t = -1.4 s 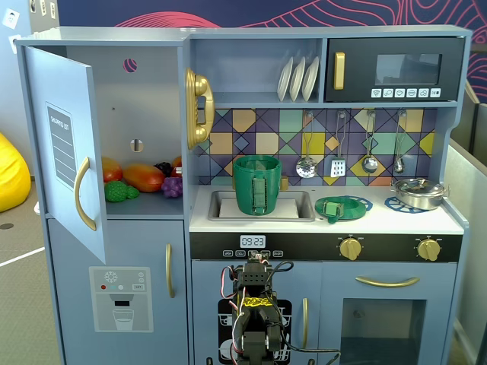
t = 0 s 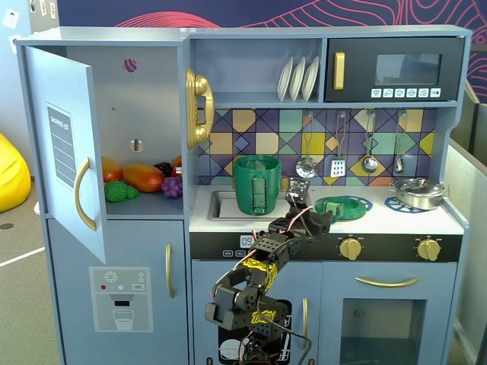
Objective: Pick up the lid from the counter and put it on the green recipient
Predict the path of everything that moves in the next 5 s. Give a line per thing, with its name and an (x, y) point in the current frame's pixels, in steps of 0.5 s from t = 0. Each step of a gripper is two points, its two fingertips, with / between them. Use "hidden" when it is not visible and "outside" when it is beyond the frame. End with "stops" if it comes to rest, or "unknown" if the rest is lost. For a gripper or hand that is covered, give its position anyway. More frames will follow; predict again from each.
round green lid: (340, 208) (340, 208) (340, 208) (339, 208) (329, 172) (302, 154) (263, 147) (257, 148) (258, 159) stops
black robot gripper: (315, 216)/(323, 215) (323, 210)/(339, 209) (331, 209)/(346, 208) (327, 208)/(339, 208) (319, 175)/(332, 175) (294, 158)/(307, 158) (258, 150)/(271, 150) (252, 150)/(264, 150) (253, 160)/(267, 160) (254, 192)/(267, 192) (255, 229)/(265, 229)

